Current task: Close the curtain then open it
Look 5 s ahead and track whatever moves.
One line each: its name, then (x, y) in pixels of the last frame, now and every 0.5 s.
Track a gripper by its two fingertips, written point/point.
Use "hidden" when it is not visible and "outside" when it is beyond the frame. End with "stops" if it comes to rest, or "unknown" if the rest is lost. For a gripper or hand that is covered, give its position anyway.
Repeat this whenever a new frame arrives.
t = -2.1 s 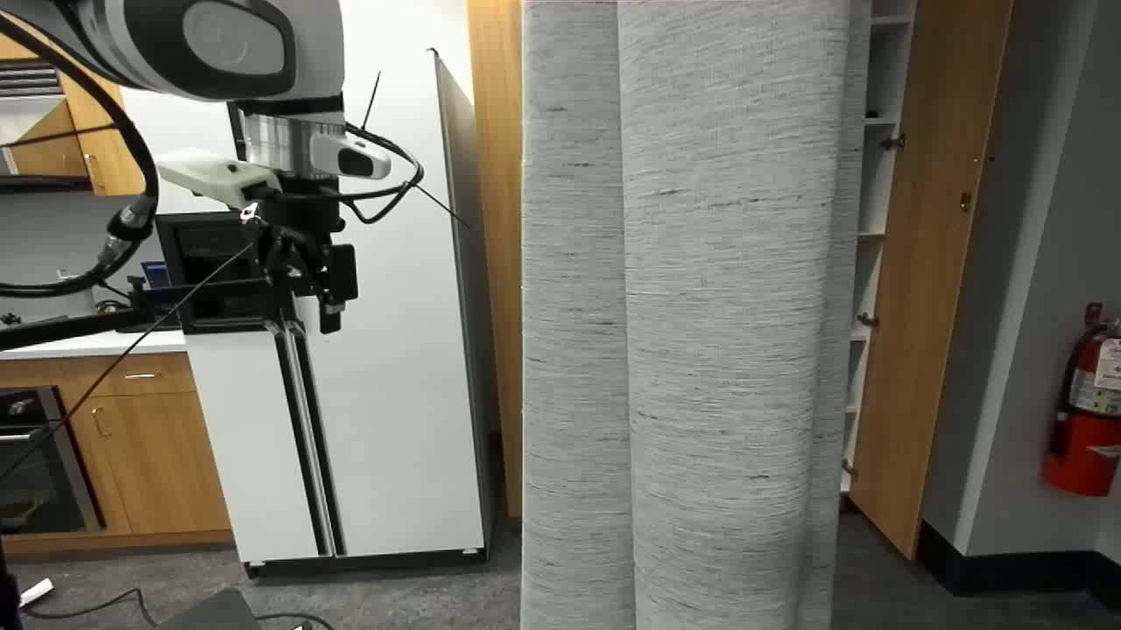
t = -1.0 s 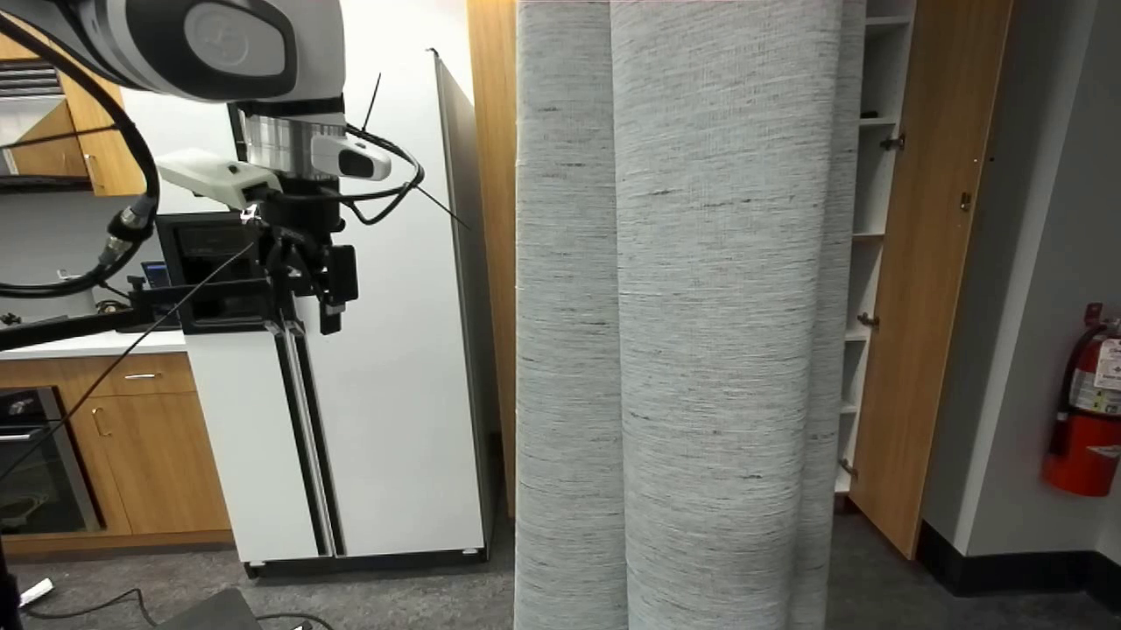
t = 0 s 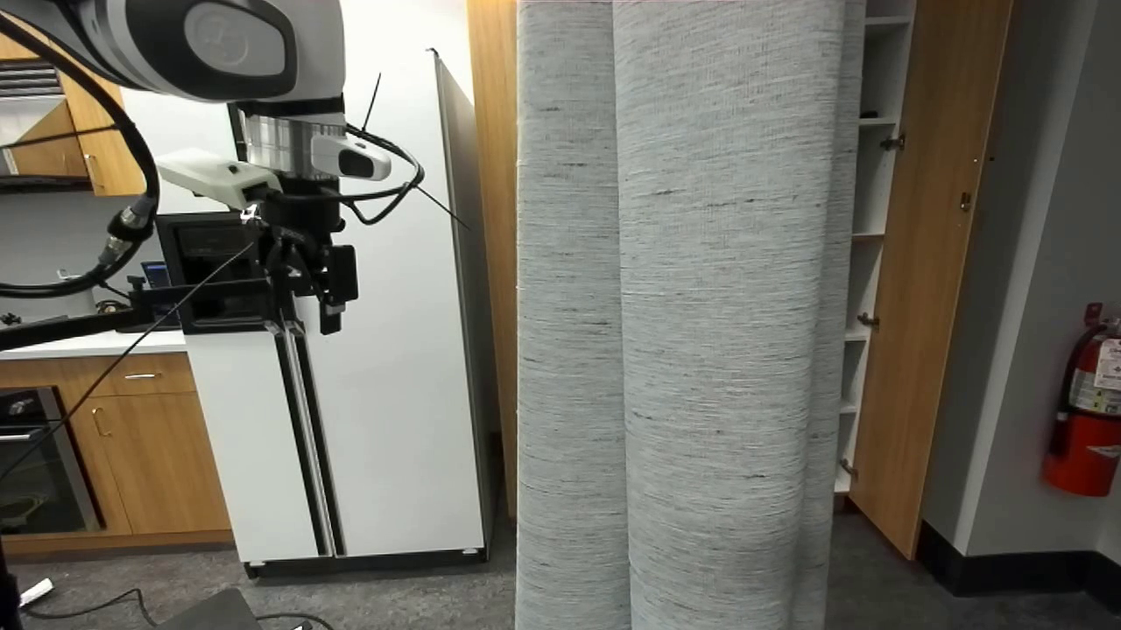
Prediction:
black two-finger gripper: (331, 331)/(291, 320) (331, 331)/(291, 320) (332, 331)/(291, 320) (333, 331)/(291, 320) (356, 315)/(305, 302) (414, 280)/(359, 287) (487, 260)/(430, 281) (533, 265)/(474, 286) (554, 251)/(496, 271) (568, 215)/(514, 243) (583, 181)/(536, 217)

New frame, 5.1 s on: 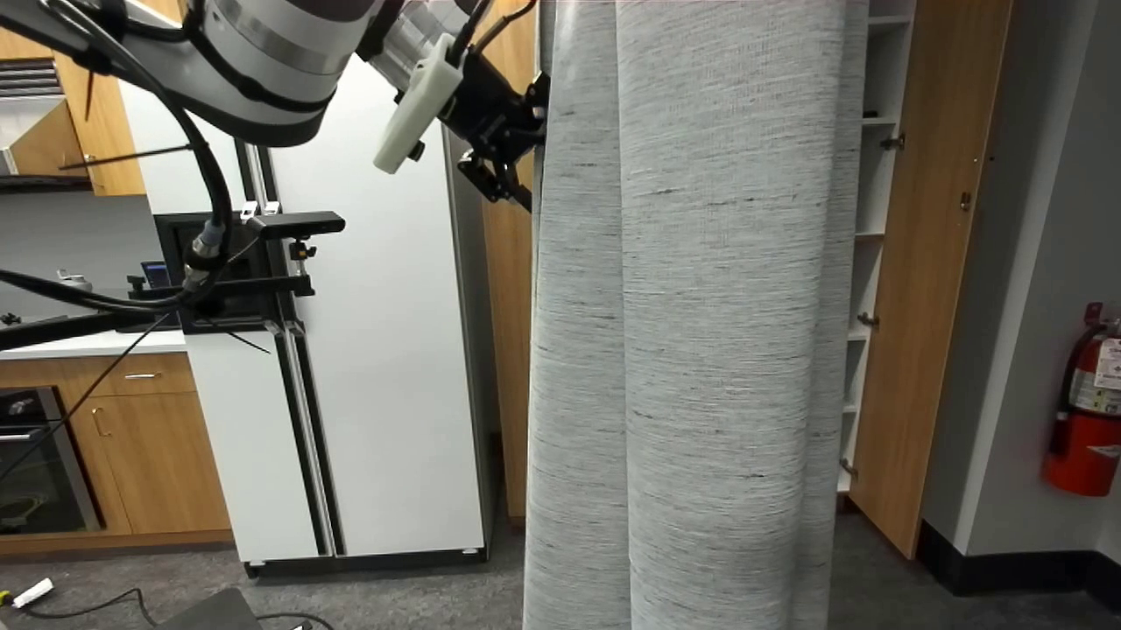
grey fabric curtain: (690, 310) (691, 311) (711, 311) (773, 310) (788, 311) (803, 312) (822, 315) stops
black two-finger gripper: (585, 177)/(540, 214) (578, 180)/(570, 187) (609, 144)/(601, 151) (690, 91)/(679, 96) (826, 48)/(814, 52) (939, 14)/(925, 18) outside outside outside outside outside

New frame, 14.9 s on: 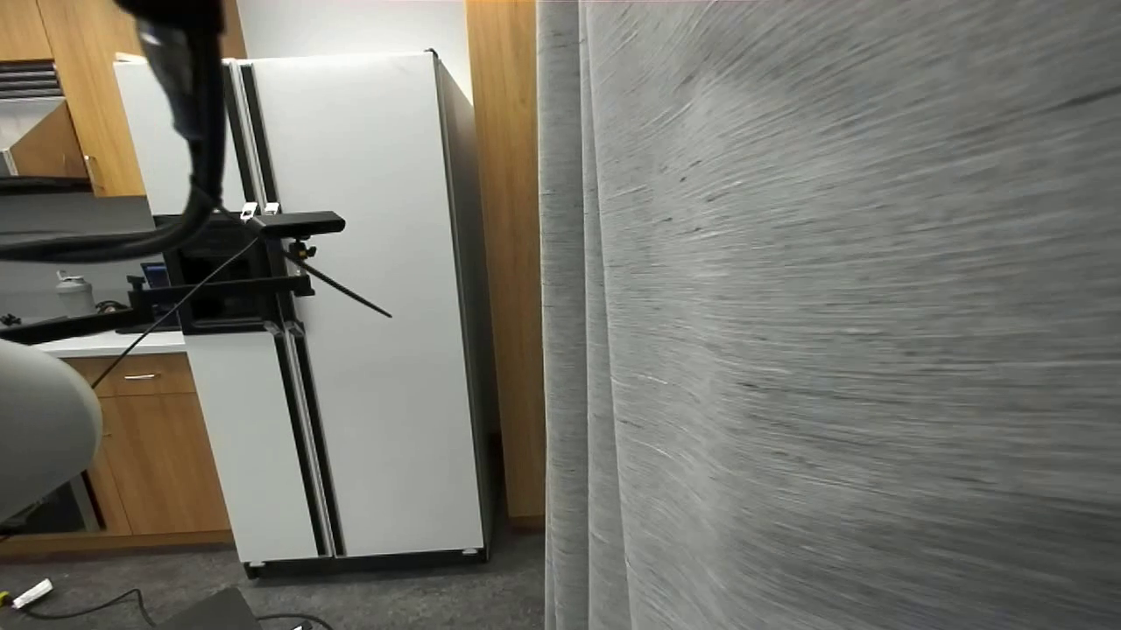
grey fabric curtain: (832, 315) (832, 315) (757, 308) (694, 309) (675, 310) (675, 310) (665, 310) (638, 310) (616, 310) (602, 310) (591, 310)
black two-finger gripper: outside outside (937, 133)/(922, 137) (772, 171)/(760, 174) (723, 176)/(713, 179) (710, 169)/(701, 173) (689, 162)/(680, 167) (660, 159)/(652, 164) (638, 158)/(629, 164) (619, 157)/(610, 162) (604, 155)/(595, 161)

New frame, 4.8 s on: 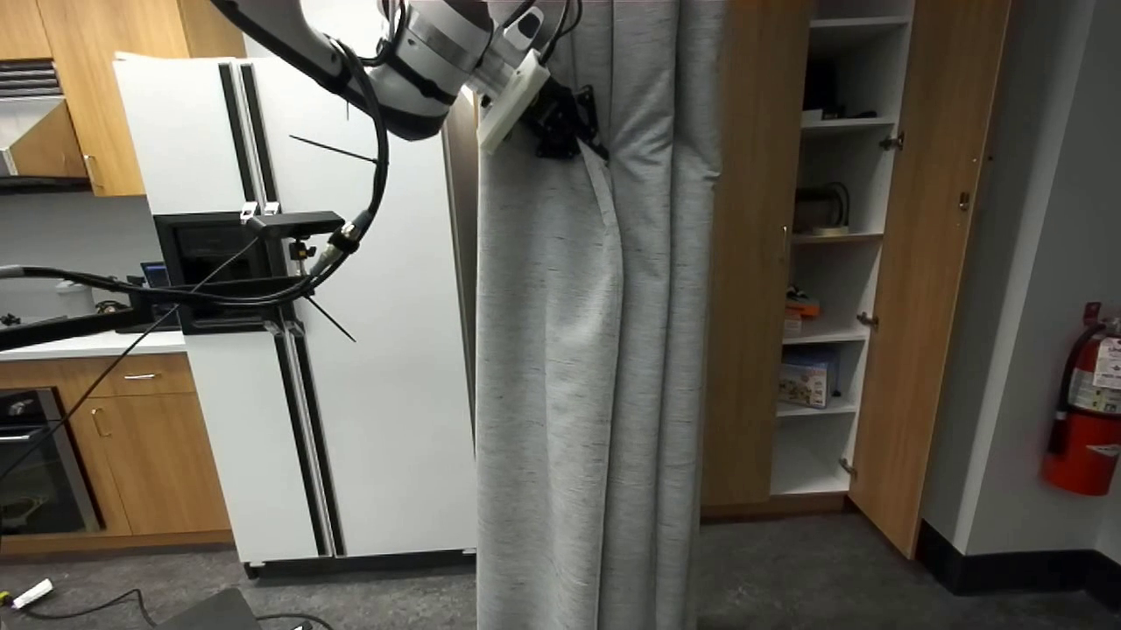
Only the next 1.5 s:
black two-finger gripper: (608, 156)/(599, 161) (597, 155)/(589, 160) (587, 154)/(578, 160) (580, 154)/(571, 159)

